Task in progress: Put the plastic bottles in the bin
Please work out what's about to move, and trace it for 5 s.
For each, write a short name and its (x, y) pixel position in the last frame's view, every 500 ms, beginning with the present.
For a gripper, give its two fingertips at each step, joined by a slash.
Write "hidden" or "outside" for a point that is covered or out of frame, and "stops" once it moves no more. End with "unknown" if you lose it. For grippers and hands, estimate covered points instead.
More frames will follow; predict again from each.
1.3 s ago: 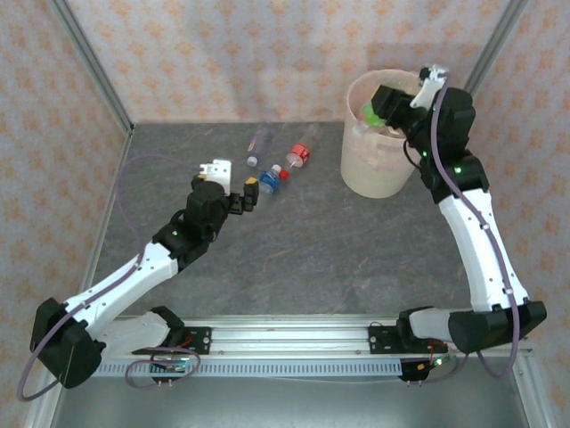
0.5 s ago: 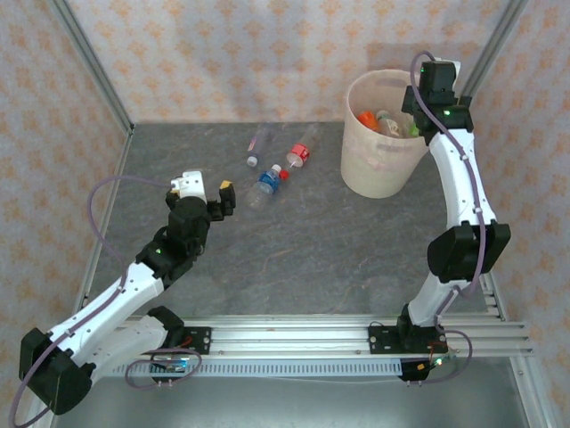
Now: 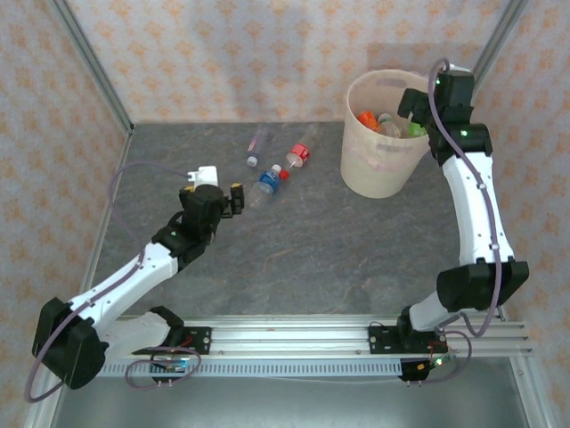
blue-label water bottle: (265, 186) (265, 186) (266, 186) (266, 185) (266, 179) (265, 173) (272, 162) (284, 162) (290, 160) (293, 159) (324, 144)
robot's left gripper: (198, 188)/(233, 186) (229, 188)/(261, 190) (243, 193)/(272, 199) (251, 199)/(274, 206) (253, 200)/(270, 205) (251, 190)/(268, 195) (268, 177)/(282, 183) (286, 180)/(297, 188) (289, 181)/(299, 190) (291, 177)/(304, 189) (258, 169)/(284, 181)
robot's right gripper: (412, 99)/(450, 110) (362, 125)/(391, 133) (337, 146)/(361, 150) (339, 145)/(363, 149) (340, 146)/(364, 151) (337, 150)/(361, 155) (310, 158)/(330, 158) (280, 150)/(295, 148) (278, 161)/(291, 159) (283, 157)/(293, 156) (313, 137)/(329, 136)

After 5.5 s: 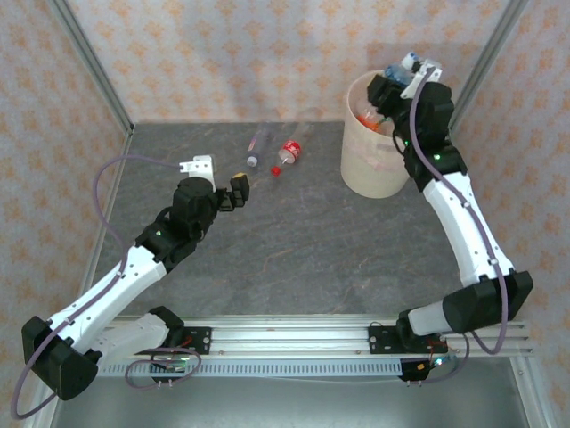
blue-label water bottle: (385, 90) (383, 88) (387, 93) (391, 100) stops
clear bottle with purple label: (258, 145) (258, 145) (258, 145) (258, 145) (258, 145) (258, 145) (258, 145) (257, 147) (252, 152) (251, 149) (281, 156)
robot's left gripper: (204, 177)/(240, 175) (198, 183)/(234, 180) (199, 186)/(234, 183) (207, 185)/(241, 182) (223, 176)/(254, 174) (230, 168)/(258, 165) (240, 162)/(266, 160) (246, 157)/(263, 156) (238, 166)/(252, 165) (239, 172)/(254, 170) (268, 181)/(281, 184)
robot's right gripper: (376, 78)/(394, 83) (391, 67)/(406, 79) (396, 68)/(415, 96) (398, 72)/(426, 94) (360, 109)/(385, 119) (329, 154)/(349, 158) (332, 154)/(353, 159) (333, 155)/(356, 160) (336, 153)/(360, 159) (332, 154)/(355, 159) (311, 155)/(330, 159)

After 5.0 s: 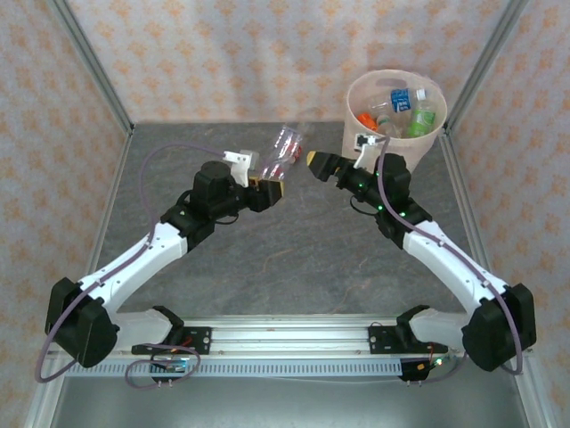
clear bottle with purple label: (281, 156) (295, 159) (299, 159) (303, 160) (350, 127) (377, 106) (390, 93) (375, 107) stops
robot's left gripper: (269, 181)/(282, 184) (283, 183)/(294, 188) (288, 183)/(298, 188) (290, 184)/(301, 190) (274, 180)/(294, 193) (246, 179)/(275, 184) (235, 180)/(266, 183) (234, 183)/(266, 185) (236, 186)/(267, 188) (220, 185)/(253, 183) (255, 172)/(285, 174)
robot's right gripper: (310, 155)/(330, 159) (290, 150)/(304, 150) (286, 149)/(298, 149) (293, 151)/(301, 151) (323, 117)/(336, 116) (409, 65)/(426, 72) (390, 64)/(405, 70) (375, 76)/(403, 90) (378, 86)/(393, 92) (357, 81)/(378, 85) (357, 94)/(392, 99)

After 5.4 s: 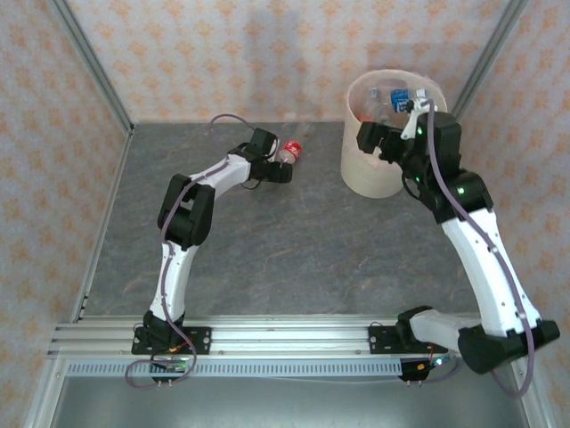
red-label cola bottle: (293, 148) (295, 148) (291, 154) (309, 142) (309, 144) (313, 148) (324, 156) (335, 163) (405, 113) (429, 96) (420, 102)
robot's left gripper: (264, 172)/(286, 175) (277, 173)/(291, 176) (276, 182)/(282, 183) (290, 182)/(297, 184) (289, 190)/(294, 195) (294, 191)/(299, 195) (298, 198)/(303, 202) (297, 199)/(309, 213) (286, 188)/(307, 204) (282, 190)/(304, 204) (280, 189)/(303, 203)
robot's right gripper: (367, 127)/(403, 134) (368, 130)/(403, 137) (357, 139)/(389, 145) (334, 146)/(357, 155) (326, 132)/(343, 142) (318, 128)/(329, 132) (316, 129)/(330, 137) (334, 133)/(344, 137) (452, 67)/(464, 78) (422, 79)/(432, 90) (420, 92)/(449, 110)

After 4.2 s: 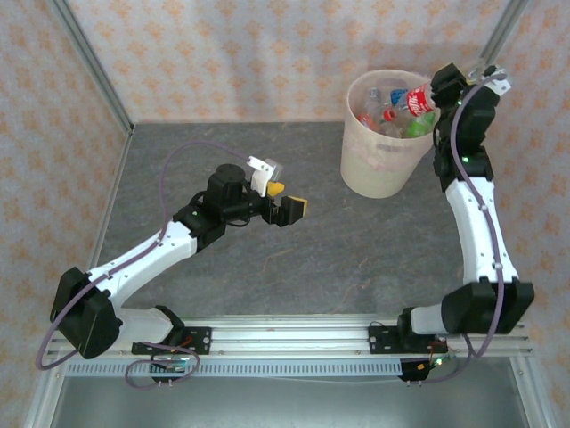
clear bottle with purple label: (374, 108) (374, 107) (373, 105) (374, 102) (377, 92) (377, 92) (378, 90) (382, 97) stops
red-label cola bottle: (434, 93) (425, 99) (417, 105) (408, 109) (396, 109) stops
robot's left gripper: (284, 187)/(306, 202) (281, 190)/(304, 204) (280, 192)/(304, 205) (279, 193)/(303, 206) (279, 193)/(303, 206) (278, 194)/(303, 206) (277, 193)/(302, 205) (238, 178)/(267, 185) (154, 198)/(190, 190) (143, 213)/(176, 203) (165, 205)/(196, 200)
robot's right gripper: (451, 67)/(462, 79) (412, 85)/(427, 100) (439, 89)/(473, 106) (405, 107)/(429, 114) (407, 90)/(431, 99) (421, 74)/(438, 81) (423, 94)/(438, 100) (432, 84)/(459, 92) (433, 103)/(474, 117) (406, 177)/(438, 189) (399, 201)/(428, 214)

